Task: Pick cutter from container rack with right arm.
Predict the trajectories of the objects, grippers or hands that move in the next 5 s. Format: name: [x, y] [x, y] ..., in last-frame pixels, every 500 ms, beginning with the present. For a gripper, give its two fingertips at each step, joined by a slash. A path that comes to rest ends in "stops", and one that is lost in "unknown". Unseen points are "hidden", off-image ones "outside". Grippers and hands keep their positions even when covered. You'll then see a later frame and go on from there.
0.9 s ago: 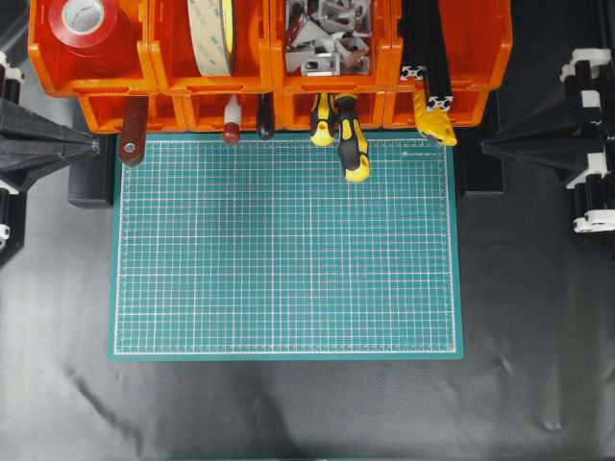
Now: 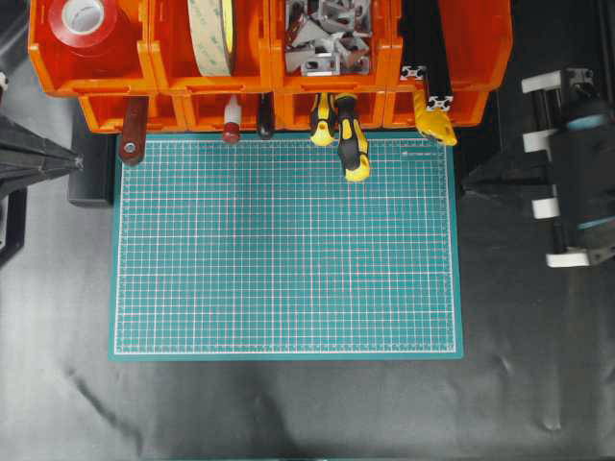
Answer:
yellow utility cutter: [429, 100] [429, 100] [429, 100] [429, 100] [429, 100] [429, 100] [438, 105] [427, 193] [383, 295] [341, 276] [299, 256]
robot's left gripper: [87, 158]/[85, 167] [90, 162]/[89, 170] [88, 162]/[87, 171] [87, 163]/[85, 171] [77, 163]/[75, 172] [75, 163]/[73, 172] [71, 162]/[70, 170] [71, 162]/[69, 171] [66, 161]/[64, 169] [41, 154]/[39, 163] [37, 151]/[35, 160]
robot's right gripper: [464, 197]/[463, 185] [457, 191]/[460, 180] [441, 213]/[459, 141] [420, 189]/[435, 126] [408, 179]/[421, 121] [411, 169]/[418, 139] [415, 183]/[421, 155] [418, 265]/[424, 234] [351, 425]/[347, 399] [323, 385]/[310, 367] [292, 305]/[278, 286]

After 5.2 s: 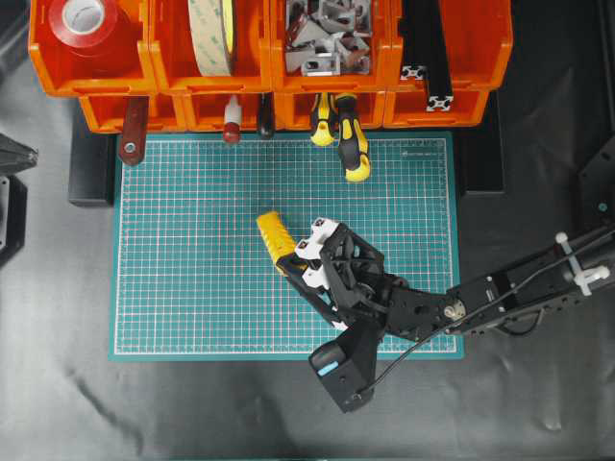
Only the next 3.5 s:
yellow utility cutter: [284, 250] [289, 255] [296, 254] [304, 252] stops
robot's left gripper: [40, 153]/[38, 162] [42, 153]/[40, 162] [42, 154]/[40, 163] [42, 154]/[40, 163] [50, 163]/[48, 171] [52, 167]/[50, 175] stops
robot's right gripper: [294, 306]/[279, 288] [303, 315]/[289, 296] [319, 337]/[288, 290] [327, 342]/[304, 284] [352, 349]/[340, 270] [446, 310]/[432, 222] [490, 256]/[480, 168] [499, 238]/[491, 151]

